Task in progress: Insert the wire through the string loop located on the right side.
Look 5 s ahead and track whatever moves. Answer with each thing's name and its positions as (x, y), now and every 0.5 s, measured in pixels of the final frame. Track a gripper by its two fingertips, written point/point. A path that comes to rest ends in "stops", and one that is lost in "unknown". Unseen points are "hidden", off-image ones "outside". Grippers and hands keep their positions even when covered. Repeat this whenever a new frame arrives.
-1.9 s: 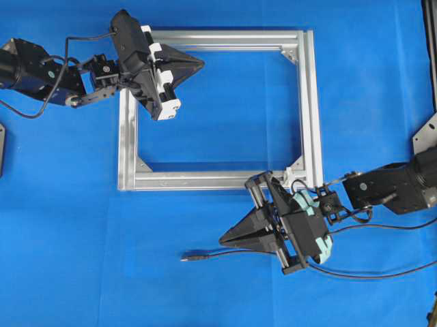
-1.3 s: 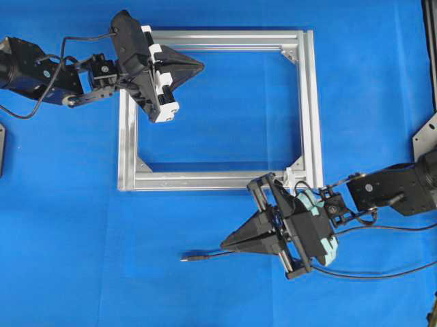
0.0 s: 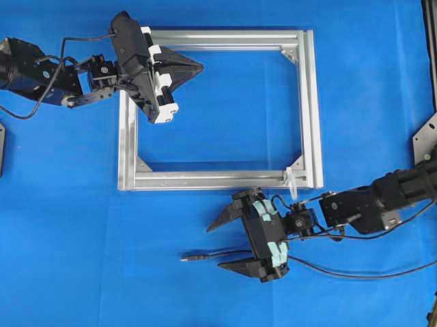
black wire with plug: (307, 265) (307, 265) (308, 253) (307, 251) (307, 250) (307, 249) (307, 249) (310, 248) (326, 234) (351, 211) (369, 198)
robot's right gripper: (218, 272)/(207, 228) (214, 257)/(210, 241) (212, 250)/(212, 249) (212, 252)/(211, 251) (211, 252)/(211, 251) (212, 252)/(211, 251) (212, 252)/(212, 251) (212, 252)/(212, 251) (247, 239)/(247, 238) (305, 216)/(305, 215) (341, 205)/(340, 204)

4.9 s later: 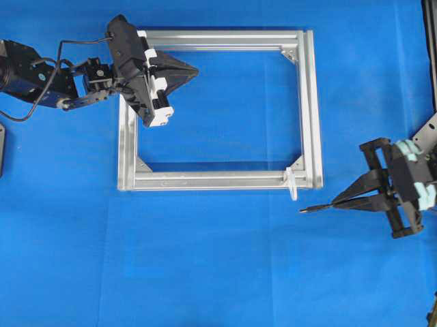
black wire with plug: (369, 198) (371, 195) (370, 180) (370, 177) (370, 177) (370, 177) (369, 177) (368, 177) (356, 181) (350, 186) (350, 186)
robot's left gripper: (195, 71)/(196, 74) (196, 71)/(197, 74) (196, 71)/(197, 74) (196, 71)/(196, 74) (195, 72)/(196, 74) (196, 71)/(197, 74) (195, 71)/(196, 74) (196, 71)/(197, 74) (196, 72)/(197, 75) (198, 77)/(199, 80) (201, 124)/(201, 127)
robot's right gripper: (336, 206)/(336, 205) (343, 201)/(343, 200) (337, 181)/(337, 180) (337, 180)/(337, 179) (338, 180)/(337, 179) (337, 180)/(337, 179) (337, 180)/(337, 179) (336, 180)/(335, 179) (306, 183)/(306, 182) (292, 185)/(292, 184) (292, 185)/(292, 184)

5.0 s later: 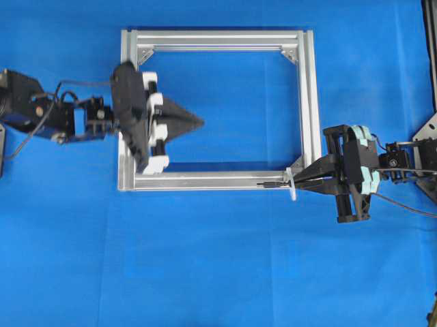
robot's left gripper: (201, 123)/(201, 126) (196, 176)/(196, 179) (219, 179)/(219, 183) (267, 183)/(267, 186) (274, 183)/(274, 186) (276, 161)/(277, 208) (272, 165)/(273, 210) (271, 166)/(272, 210) (270, 167)/(272, 210) (272, 182)/(272, 195) (272, 184)/(272, 191)

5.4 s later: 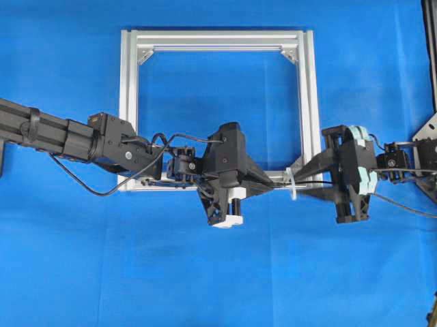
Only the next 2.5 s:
black wire with plug: (350, 186) (347, 187) (333, 189) (297, 192) (277, 189) (271, 187)
robot's left gripper: (272, 184)/(272, 191) (272, 184)/(272, 191) (243, 182)/(243, 188) (166, 169)/(166, 175) (123, 167)/(122, 173) (113, 166)/(113, 173)
robot's right gripper: (293, 192)/(291, 177) (294, 205)/(291, 162) stops

